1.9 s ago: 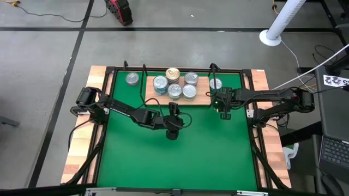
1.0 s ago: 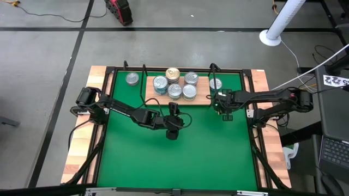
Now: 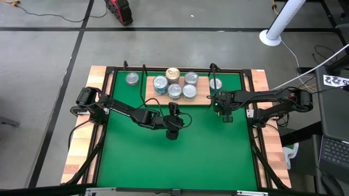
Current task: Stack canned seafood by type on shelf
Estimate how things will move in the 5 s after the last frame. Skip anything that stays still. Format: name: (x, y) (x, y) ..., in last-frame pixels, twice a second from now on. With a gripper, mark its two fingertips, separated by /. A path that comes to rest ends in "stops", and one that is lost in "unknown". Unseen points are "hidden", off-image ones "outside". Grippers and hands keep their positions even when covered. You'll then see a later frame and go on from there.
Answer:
purple can with gold lid: (220, 107) (220, 107) (220, 107) (221, 106) (221, 106) (221, 105) (221, 104) (221, 103) (221, 104) (224, 107) (224, 113)
robot's right gripper: (223, 111)/(222, 107) (221, 115)/(220, 111) (224, 119)/(223, 115) (227, 119)/(228, 115) (230, 116)/(232, 107) (230, 108)/(232, 98) (226, 106)/(227, 96) (224, 106)/(224, 96) (224, 108)/(223, 98) (227, 108)/(226, 103) (227, 117)/(228, 113)

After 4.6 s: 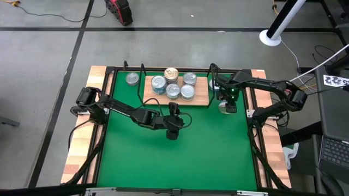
purple can with gold lid: (225, 107) (224, 114) (223, 121) (215, 121) (198, 105) (180, 83) (172, 74) (172, 73) stops
robot's left gripper: (185, 114)/(184, 123) (187, 113)/(186, 122) (181, 104)/(181, 114) (178, 103)/(178, 113) (176, 99)/(176, 108) (168, 90)/(170, 99) (157, 81)/(160, 90) (157, 74)/(161, 83) (165, 58)/(171, 66) (168, 57)/(173, 64) (168, 57)/(173, 64)
robot's right gripper: (228, 109)/(228, 104) (226, 118)/(227, 115) (224, 122)/(226, 121) (224, 125)/(224, 123) (200, 105)/(197, 101) (183, 89)/(181, 86) (172, 74)/(172, 71) (173, 69)/(174, 68) (172, 71)/(174, 71) stops

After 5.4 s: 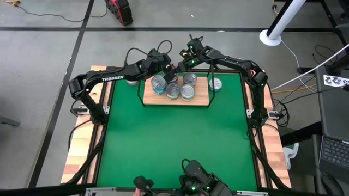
robot's left gripper: (168, 57)/(173, 64) (167, 57)/(172, 64) (166, 56)/(172, 63) (166, 58)/(171, 65) (170, 61)/(174, 69) (174, 68)/(178, 76) (172, 68)/(177, 75) (168, 68)/(173, 76) (169, 69)/(173, 77) (166, 69)/(171, 78) (144, 66)/(149, 75)
robot's right gripper: (172, 72)/(175, 71) (172, 72)/(176, 71) (172, 71)/(176, 73) (172, 68)/(178, 71) (170, 69)/(176, 74) (170, 69)/(176, 74) (170, 69)/(176, 74) (170, 70)/(176, 76) (170, 72)/(175, 78) (170, 73)/(175, 78) (175, 70)/(178, 74)

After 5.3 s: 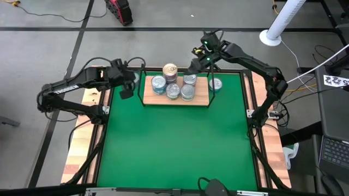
robot's left gripper: (130, 71)/(133, 81) (129, 81)/(129, 89) (130, 81)/(131, 89) (130, 79)/(131, 87) (131, 80)/(133, 88) (134, 81)/(136, 88) (135, 82)/(136, 85) (136, 84)/(136, 84) (137, 87)/(137, 87) (133, 94)/(133, 94) (138, 101)/(138, 101)
robot's right gripper: (183, 74)/(186, 74) (195, 86)/(198, 81) (195, 103)/(196, 96) (195, 110)/(195, 102) (189, 116)/(187, 106) (189, 117)/(188, 105) (192, 122)/(191, 112) stops

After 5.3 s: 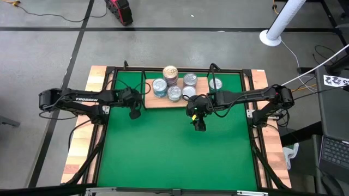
pink can with silver lid: hidden hidden (136, 101) (137, 109) (141, 122) (147, 127) (155, 131) (160, 133) (164, 135) stops
robot's left gripper: (139, 104)/(139, 104) (139, 105)/(139, 105) (139, 106)/(139, 106) (139, 117)/(139, 117) (143, 128)/(143, 128) (150, 133)/(150, 133) (159, 136)/(159, 136) (166, 138)/(166, 138) (166, 139)/(166, 144) (161, 137)/(160, 143) (161, 138)/(160, 143)
robot's right gripper: (191, 123)/(190, 113) (191, 123)/(190, 113) (191, 123)/(190, 113) (191, 123)/(190, 113) (187, 130)/(185, 119) (174, 136)/(171, 125) (169, 138)/(165, 128) (168, 138)/(165, 128) (170, 139)/(166, 129) (171, 142)/(166, 133) (171, 142)/(166, 132)

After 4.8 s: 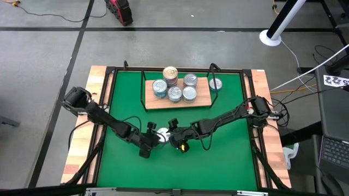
pink can with silver lid: (163, 135) (164, 133) (162, 128) (164, 127) (165, 128) (166, 129) (167, 130) (172, 122) (181, 104) (188, 85) hidden
robot's left gripper: (160, 139)/(159, 144) (161, 138)/(161, 139) (164, 135)/(164, 135) (167, 131)/(167, 131) (170, 131)/(170, 131) (170, 131)/(170, 131) (171, 131)/(171, 132) (170, 125)/(171, 130) (162, 117)/(162, 123) stops
robot's right gripper: (171, 142)/(166, 132) (171, 142)/(166, 132) (170, 140)/(166, 130) (171, 137)/(168, 128) (172, 134)/(169, 125) (172, 133)/(170, 126) (172, 132)/(170, 127) (178, 129)/(176, 125) (186, 107)/(185, 103) (192, 85)/(192, 80) (194, 79)/(194, 75)

